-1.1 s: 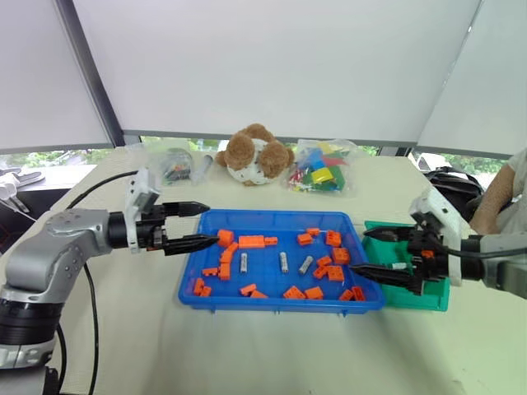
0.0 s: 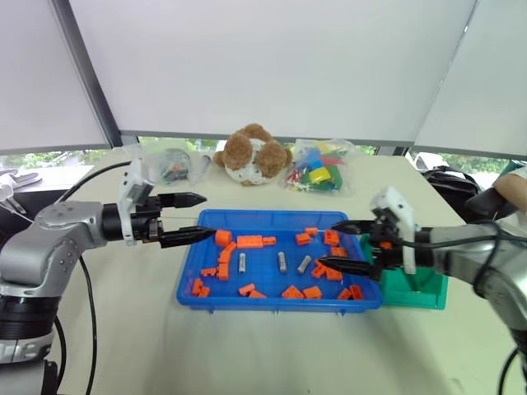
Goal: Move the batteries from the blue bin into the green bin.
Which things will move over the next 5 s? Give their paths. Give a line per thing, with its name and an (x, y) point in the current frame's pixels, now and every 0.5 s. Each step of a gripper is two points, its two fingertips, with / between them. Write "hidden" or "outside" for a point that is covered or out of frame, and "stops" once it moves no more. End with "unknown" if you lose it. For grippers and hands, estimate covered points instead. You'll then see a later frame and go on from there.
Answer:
gray battery: (243, 263) (240, 263) (237, 263) (242, 261) (281, 256) (395, 255) (407, 258) (397, 274) hidden hidden (403, 276)
gray battery: (282, 262) hidden hidden hidden hidden (282, 262) (282, 262) (282, 262) (282, 261) (282, 258) (320, 231)
left gripper: (207, 199)/(217, 231) (205, 202)/(214, 235) (203, 205)/(211, 240) (203, 208)/(211, 243) (209, 213)/(216, 249) (225, 222)/(229, 259) (229, 221)/(233, 257) (226, 219)/(231, 256) stops
right gripper: (330, 227)/(317, 260) (286, 236)/(277, 267) (251, 246)/(245, 277) (243, 248)/(239, 275) (284, 246)/(278, 267) (401, 245)/(386, 265) (400, 239)/(382, 265) (310, 235)/(297, 271) (286, 245)/(281, 276) (280, 245)/(278, 270) (320, 220)/(314, 240)

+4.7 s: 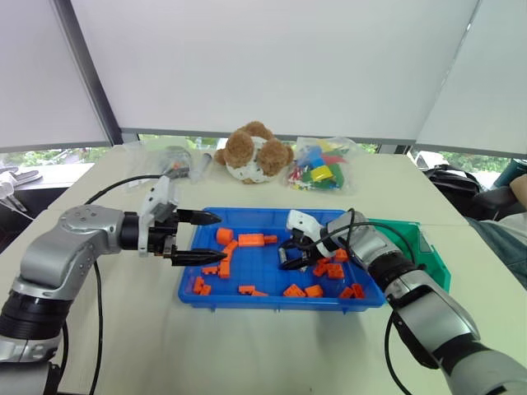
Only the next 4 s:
gray battery: (282, 257) (345, 213) (399, 267) hidden hidden hidden hidden hidden (392, 252)
gray battery: (306, 264) (310, 263) (306, 263) (306, 263) (306, 263) (308, 260) (345, 269) (381, 279) (411, 286)
left gripper: (221, 220)/(227, 255) (226, 221)/(231, 258) (236, 225)/(241, 261) (236, 224)/(241, 259) (235, 222)/(241, 258) (235, 221)/(240, 257) (234, 221)/(240, 257) (234, 221)/(239, 257) (231, 221)/(236, 256)
right gripper: (281, 246)/(279, 267) (347, 202)/(338, 223) (414, 233)/(395, 260) (378, 238)/(361, 264) (342, 244)/(326, 268) (314, 251)/(300, 267) (346, 239)/(329, 258) (378, 227)/(359, 249) (392, 211)/(375, 243)

